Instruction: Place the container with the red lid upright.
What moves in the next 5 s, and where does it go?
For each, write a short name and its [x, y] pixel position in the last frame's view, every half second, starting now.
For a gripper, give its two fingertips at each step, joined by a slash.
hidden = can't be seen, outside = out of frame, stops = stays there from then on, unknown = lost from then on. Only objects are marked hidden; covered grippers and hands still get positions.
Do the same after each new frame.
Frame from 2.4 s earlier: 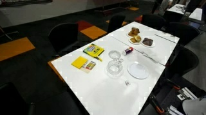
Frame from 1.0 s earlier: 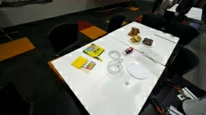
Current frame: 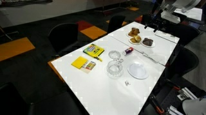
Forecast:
gripper: [154, 31]/[146, 28] [154, 31]/[146, 28] [151, 32]/[143, 28] [145, 36]/[137, 32] [141, 38]/[135, 32] [136, 39]/[131, 33] [137, 39]/[131, 34] [137, 40]/[131, 34] [136, 44]/[131, 39] [134, 47]/[128, 43] [135, 50]/[129, 46]

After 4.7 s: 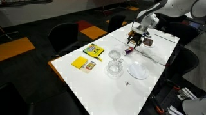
purple container with red lid: [128, 51] [128, 51] [128, 51] [128, 51] [128, 51] [127, 50] [129, 46] [130, 43] hidden hidden hidden
gripper: [134, 48]/[128, 44] [135, 51]/[129, 47] [135, 51]/[130, 48] [134, 53]/[128, 49] [131, 52]/[126, 49] [130, 52]/[126, 49] [131, 48]/[127, 46] [134, 43]/[130, 42] [133, 43]/[129, 42] [133, 38]/[128, 38] [132, 38]/[127, 38]

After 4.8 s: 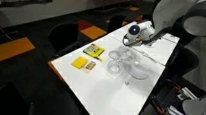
purple container with red lid: hidden hidden hidden hidden [115, 36] [116, 42] [116, 43] [115, 44] stops
gripper: [132, 38]/[128, 39] [129, 38]/[125, 38] [126, 39]/[121, 40] [117, 35]/[113, 35] [116, 33]/[112, 33] [119, 40]/[115, 40] [116, 41]/[112, 42] [117, 43]/[110, 44] [118, 47]/[111, 47] [124, 51]/[117, 49] [128, 57]/[121, 54]

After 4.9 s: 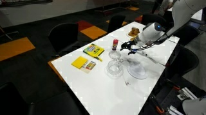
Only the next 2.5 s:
gripper: [128, 55]/[121, 51] [133, 70]/[125, 65] [132, 70]/[124, 65] [131, 68]/[123, 62] [128, 57]/[122, 50] [126, 51]/[124, 43]

